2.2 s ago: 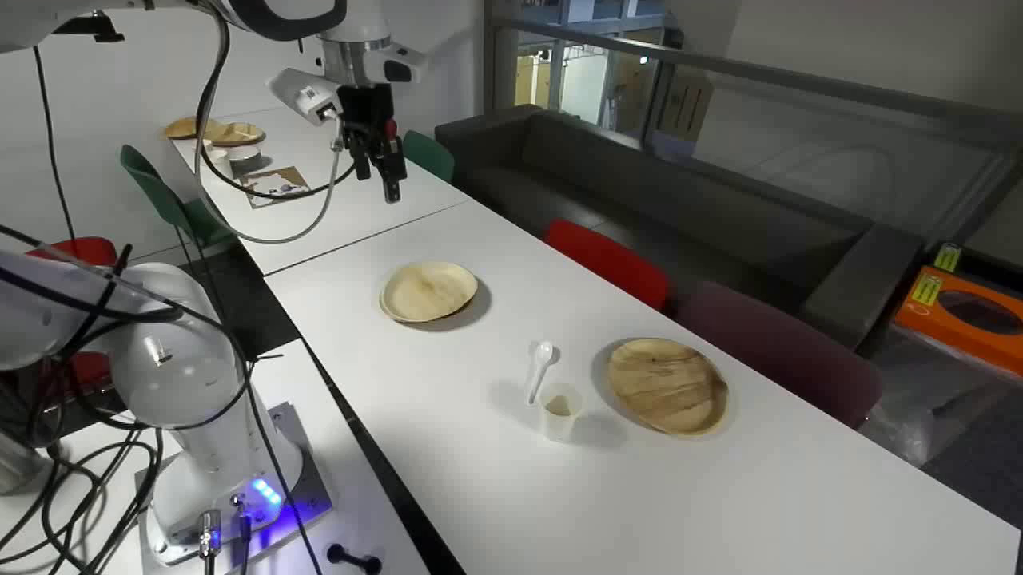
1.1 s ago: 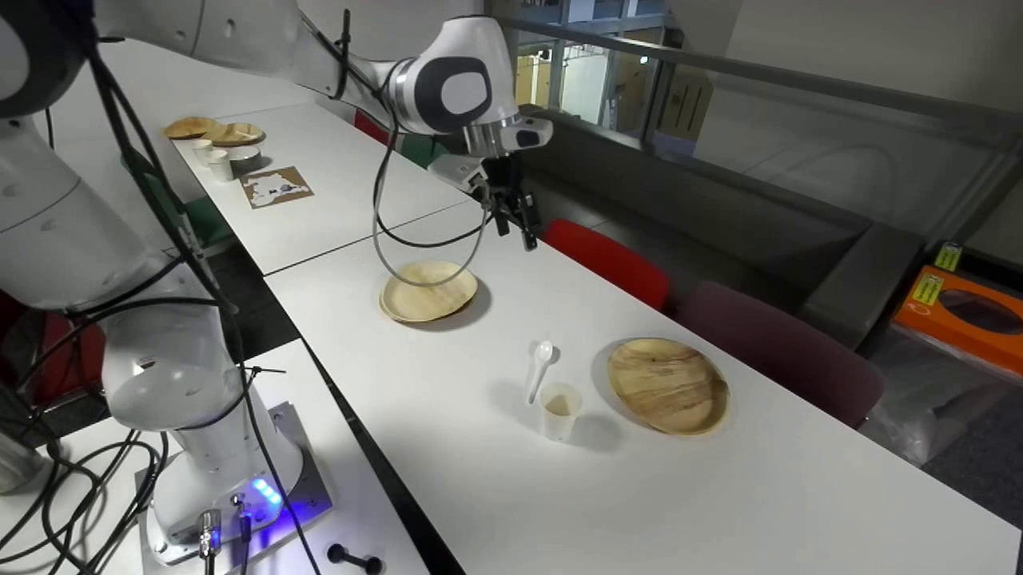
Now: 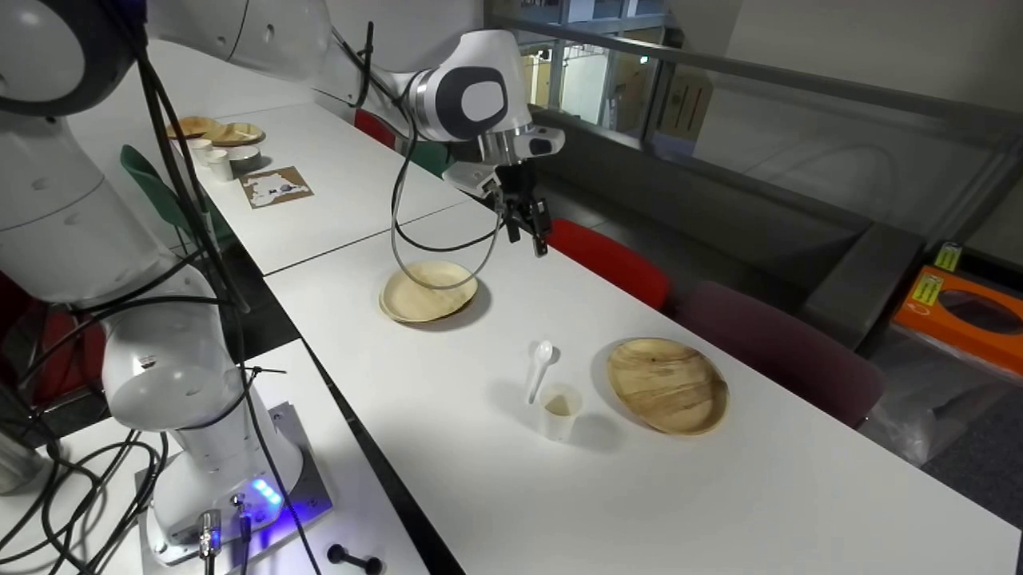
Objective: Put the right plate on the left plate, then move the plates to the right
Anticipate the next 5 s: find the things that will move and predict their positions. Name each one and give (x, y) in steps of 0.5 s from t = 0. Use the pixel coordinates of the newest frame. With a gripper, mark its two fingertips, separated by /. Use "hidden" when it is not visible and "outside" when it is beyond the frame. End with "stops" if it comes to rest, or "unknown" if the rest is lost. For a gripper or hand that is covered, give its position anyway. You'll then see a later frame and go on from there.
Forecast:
gripper: (543, 256)/(518, 243) (550, 269)/(527, 257) (594, 296)/(569, 289) (627, 306)/(596, 304) (627, 309)/(597, 307) (626, 314)/(596, 312) (632, 339)/(603, 337) (633, 342)/(601, 339) (636, 345)/(604, 343) (641, 353)/(609, 351) (636, 359)/(617, 357)

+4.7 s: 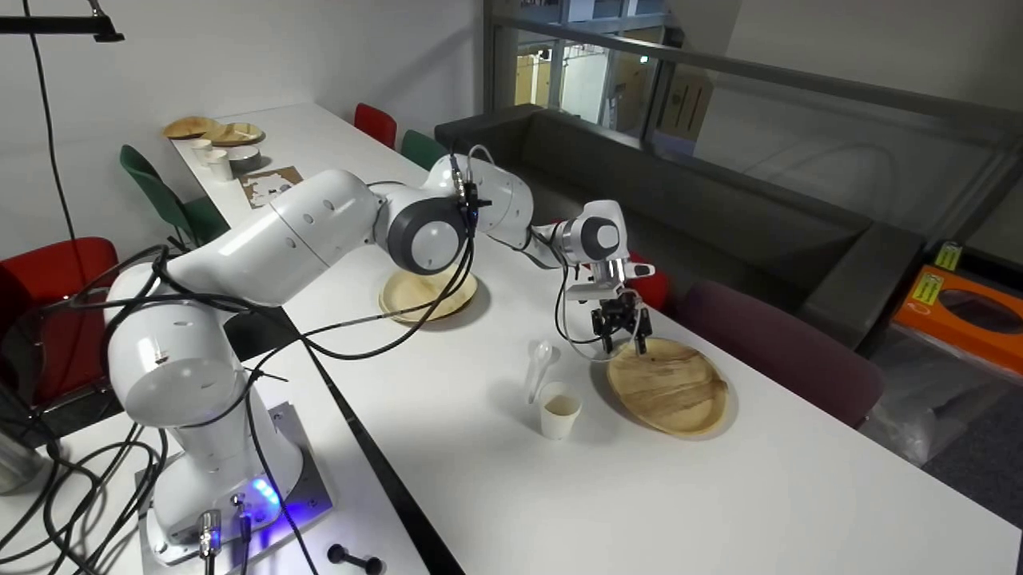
darker wooden plate: (667, 385) (677, 389) (678, 387) (678, 382) (671, 344) (641, 333) (607, 319) (543, 299) (493, 283) (485, 276) (479, 274)
gripper: (641, 356)/(611, 353) (633, 358)/(621, 357) (628, 357)/(626, 357) (632, 344)/(630, 344) (626, 311)/(624, 311) (600, 299)/(597, 299) (566, 287)/(564, 287) (497, 270)/(496, 271) (430, 263)/(428, 264) (425, 262)/(423, 263) (435, 267)/(433, 268)

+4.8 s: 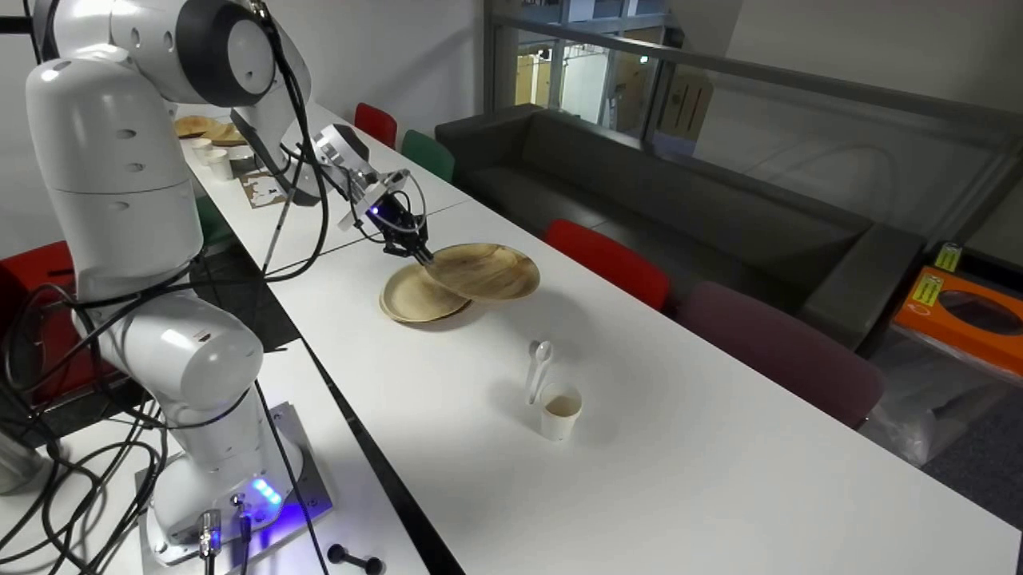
darker wooden plate: (481, 272) (475, 277) (465, 280) (444, 282) (438, 287) (442, 291) (451, 291) stops
gripper: (432, 263)/(431, 264) (436, 273)/(434, 275) (425, 273)/(423, 274) (402, 280)/(400, 281) (377, 301)/(375, 302) (402, 303)/(400, 305) (428, 289)/(412, 305) (431, 279)/(402, 296) (455, 257)/(419, 261) (527, 247)/(493, 244) (557, 274)/(524, 270)

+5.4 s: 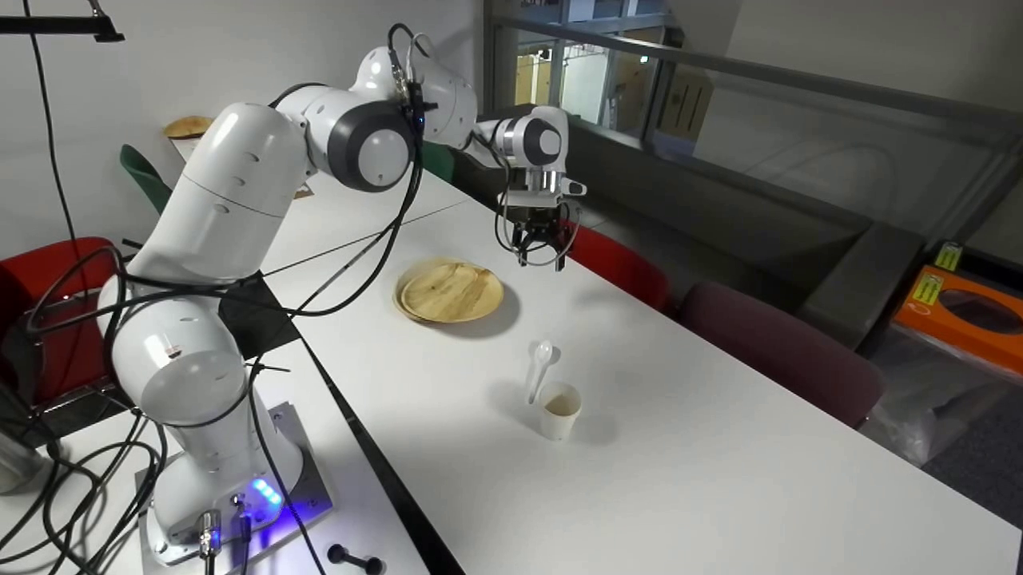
gripper: (558, 272)/(525, 268) (556, 302)/(524, 297) (553, 322)/(520, 316) (541, 331)/(508, 324) (531, 328)/(497, 322) (516, 312)/(480, 308) (506, 324)/(469, 319) (492, 336)/(456, 330) (476, 335)/(440, 330) (476, 330)/(442, 322) (477, 325)/(444, 316)

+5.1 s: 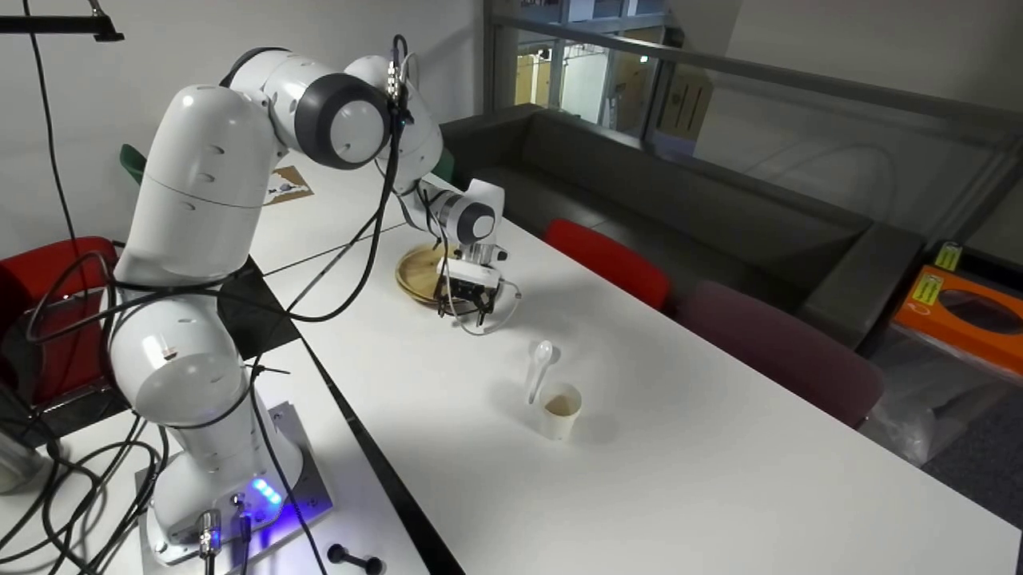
darker wooden plate: (444, 275) (444, 275) (444, 275) (444, 275) (446, 276) (454, 280) (462, 288) (459, 303) (452, 317) stops
pale wooden plate: (443, 276) (443, 276) (443, 276) (443, 276) (444, 277) (452, 282) (460, 292) (458, 308) (452, 324) stops
gripper: (477, 326)/(444, 318) (475, 305)/(439, 305) (461, 270)/(426, 272) (466, 278)/(433, 279) (461, 291)/(430, 292) (480, 298)/(448, 299) (499, 315)/(467, 313) (493, 325)/(460, 328) (491, 349)/(456, 354) (494, 370)/(456, 373) (490, 366)/(452, 370)

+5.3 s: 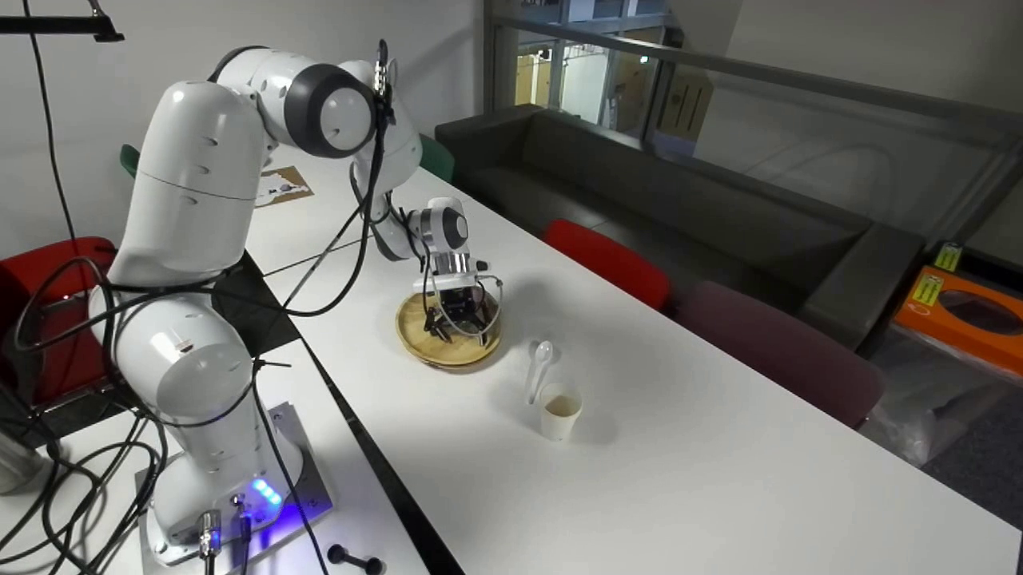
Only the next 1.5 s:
gripper: (482, 345)/(448, 349) (475, 322)/(442, 329) (442, 298)/(413, 292) (433, 282)/(413, 262)

